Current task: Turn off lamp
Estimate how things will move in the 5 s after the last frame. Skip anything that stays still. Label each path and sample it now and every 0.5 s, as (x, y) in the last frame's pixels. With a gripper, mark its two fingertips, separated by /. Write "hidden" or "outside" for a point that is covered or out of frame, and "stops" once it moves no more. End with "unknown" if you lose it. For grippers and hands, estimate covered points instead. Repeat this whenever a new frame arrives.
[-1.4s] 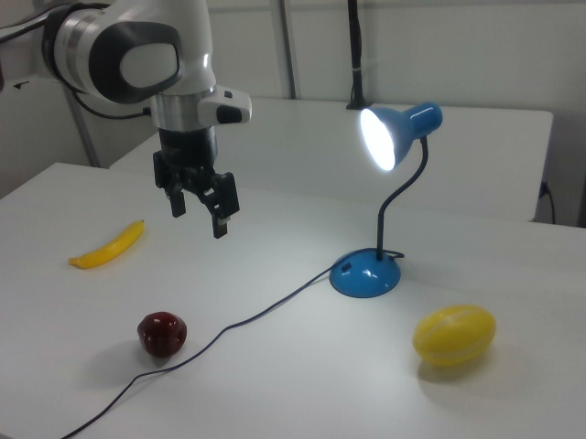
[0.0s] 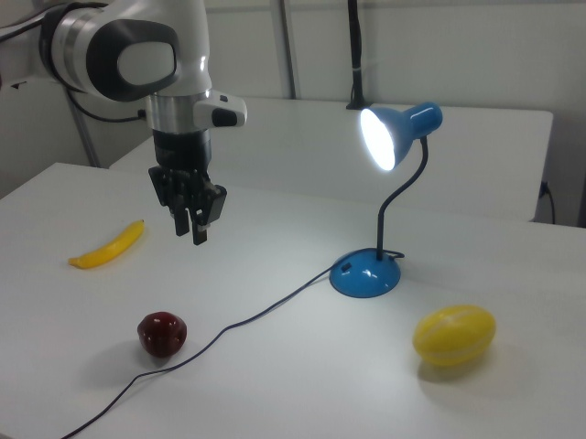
gripper: (211, 241)/(193, 232) (218, 229)/(218, 229) (231, 221)/(231, 220) (227, 221)/(227, 221) (234, 219)/(234, 219) (300, 225)/(300, 225) (343, 234)/(342, 233) (363, 247)/(362, 247) (353, 264)/(353, 264) (355, 267)/(354, 267) (350, 270)/(350, 270)

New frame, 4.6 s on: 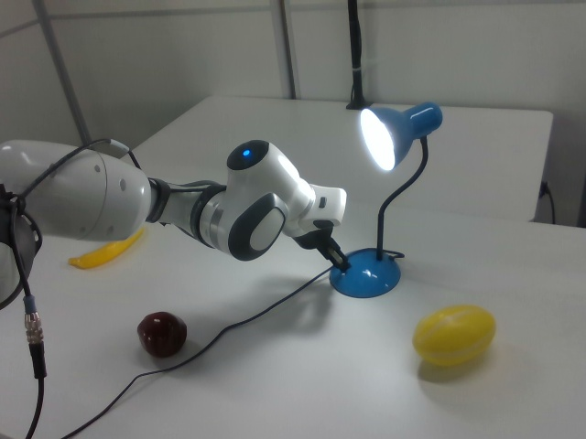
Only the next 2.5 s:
gripper: (355, 268)/(354, 267) (350, 271)/(350, 271) (346, 272)/(346, 272) (341, 256)/(341, 256) (242, 226)/(242, 226) (210, 241)/(188, 231)

